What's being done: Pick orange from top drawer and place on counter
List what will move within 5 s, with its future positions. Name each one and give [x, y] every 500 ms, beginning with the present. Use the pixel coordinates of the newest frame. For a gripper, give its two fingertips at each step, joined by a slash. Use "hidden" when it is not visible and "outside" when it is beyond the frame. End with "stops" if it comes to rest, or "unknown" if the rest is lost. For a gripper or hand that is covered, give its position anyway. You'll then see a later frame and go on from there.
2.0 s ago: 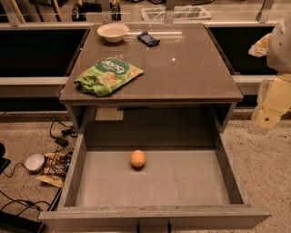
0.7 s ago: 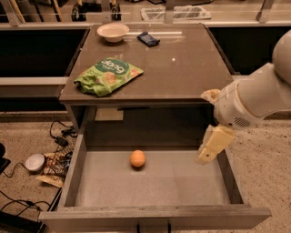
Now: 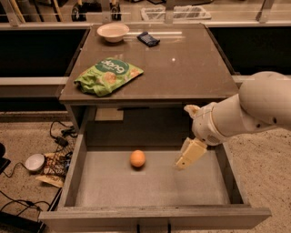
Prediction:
orange: [138, 158] [138, 158] [138, 158] [138, 158] [138, 158] [138, 158] [137, 162] [137, 163] [136, 163] [136, 156] [138, 135]
robot gripper: [176, 168]/[185, 108] [172, 172]/[180, 114] [160, 178]/[167, 124] [149, 182]/[157, 133] [140, 183]/[148, 137] [129, 182]/[136, 142] [126, 173]/[129, 152] [126, 170]/[128, 156] [126, 171]/[127, 157] [125, 162]/[126, 148] [125, 137]/[128, 124]

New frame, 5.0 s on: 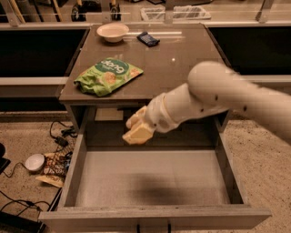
orange: [138, 135] [152, 95] [166, 54] [173, 38] [172, 37] [172, 37] [175, 44] [183, 59] [185, 69] [184, 74] [184, 74]
robot gripper: [125, 137]/[128, 124] [135, 95]/[139, 83] [148, 51]/[153, 40] [156, 33]/[162, 23] [156, 31]/[161, 22] [157, 32]/[162, 24] [161, 39]/[165, 33] [170, 54]/[173, 49] [172, 64]/[176, 60] [172, 68]/[175, 65] [171, 69]/[175, 65]

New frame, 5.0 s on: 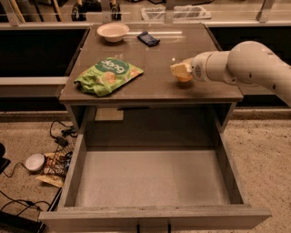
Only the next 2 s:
robot gripper: [171, 69]/[175, 65] [161, 75]/[175, 66] [158, 76]/[175, 66] [162, 67]/[180, 55] [181, 49]/[200, 34]

